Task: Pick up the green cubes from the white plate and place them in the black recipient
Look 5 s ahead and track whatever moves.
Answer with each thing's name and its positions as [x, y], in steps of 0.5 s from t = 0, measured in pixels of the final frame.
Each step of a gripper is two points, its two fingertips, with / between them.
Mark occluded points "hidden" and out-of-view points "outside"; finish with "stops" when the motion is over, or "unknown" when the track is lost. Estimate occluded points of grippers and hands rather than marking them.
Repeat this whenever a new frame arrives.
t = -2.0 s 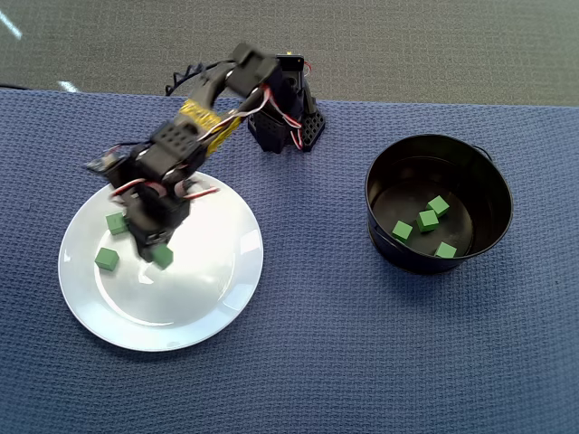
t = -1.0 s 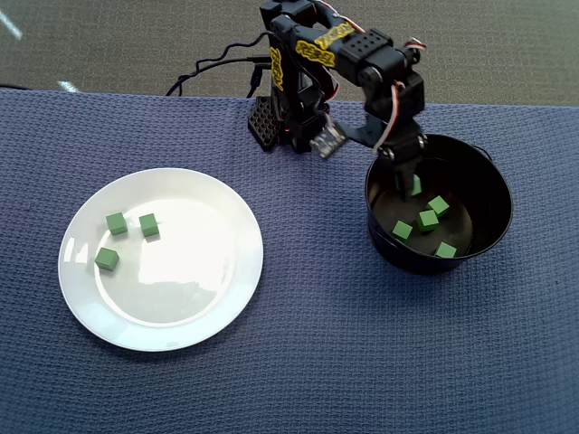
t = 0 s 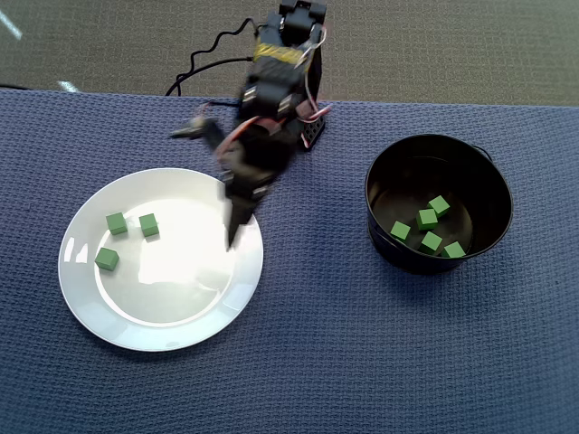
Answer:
green cube: [107, 259] [107, 259] [107, 259] [108, 258] [110, 256] [111, 255] [112, 255] [114, 255] [111, 259] [110, 256] [138, 238]
gripper: [246, 229]/[237, 244] [147, 235]/[137, 254] [110, 248]/[103, 270] [106, 249]/[100, 267] [97, 249]/[97, 249] [105, 246]/[92, 265] [105, 250]/[91, 271] [121, 244]/[106, 265] [113, 250]/[101, 266] [112, 253]/[107, 259] [115, 234]/[112, 236]

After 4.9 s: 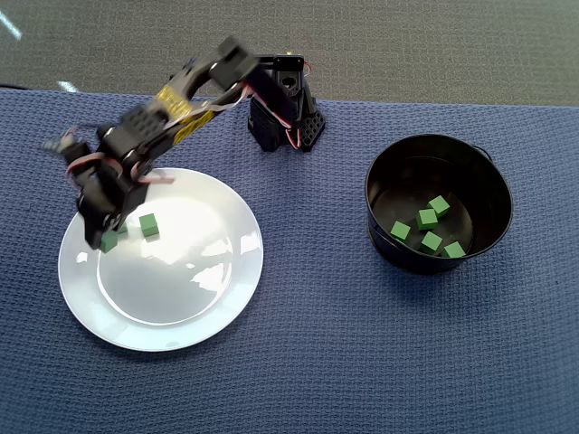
green cube: [107, 241] [262, 230] [409, 179] [410, 200] [412, 221] stops
green cube: [149, 225] [149, 225] [149, 225] [149, 225] [149, 225] [149, 225] [149, 225] [149, 225] hidden [150, 226] [206, 225]
gripper: [106, 241]/[103, 243] [254, 232]/[253, 235] [403, 185]/[405, 187] [409, 187]/[411, 188] [392, 190]/[410, 209] [240, 233]/[241, 251] [175, 221]/[180, 243] [155, 219]/[162, 246] [144, 220]/[149, 243] [140, 225]/[140, 228] [173, 225]/[172, 227]

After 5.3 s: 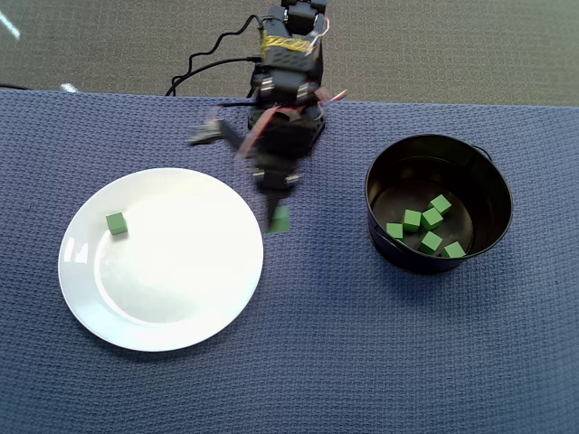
green cube: [278, 220] [315, 218] [352, 216] [382, 214] stops
green cube: [117, 223] [117, 223] [117, 223] [117, 223] [117, 223] [117, 223] [117, 223] [117, 223] [117, 224] [118, 224] [188, 212]
gripper: [263, 222]/[263, 224] [374, 192]/[376, 194] [392, 190]/[406, 201] [361, 198]/[391, 231] [224, 223]/[219, 261] [169, 209]/[144, 229] [141, 209]/[110, 219] [132, 215]/[103, 224] [129, 218]/[109, 224] [122, 221]/[119, 222] [146, 215]/[143, 216]

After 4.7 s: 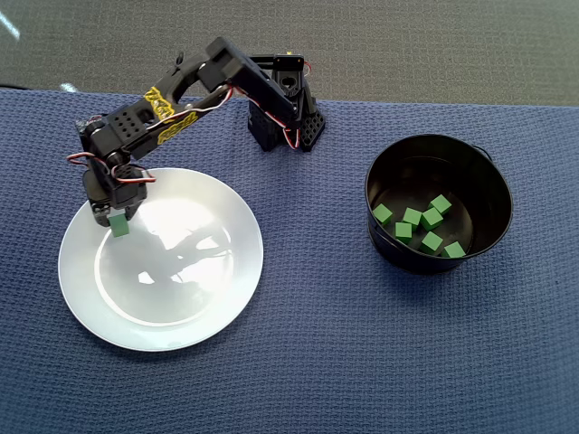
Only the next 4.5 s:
green cube: [119, 224] [234, 204] [350, 183] [405, 209] [430, 233] [434, 238] stops
gripper: [122, 223]/[118, 224] [187, 207]/[184, 209] [333, 188]/[333, 190] [414, 183]/[416, 185] [416, 193]/[435, 209] [403, 193]/[419, 207] [302, 195]/[302, 196] [282, 190]/[282, 190] [276, 192]/[276, 192] [277, 191]/[277, 191]

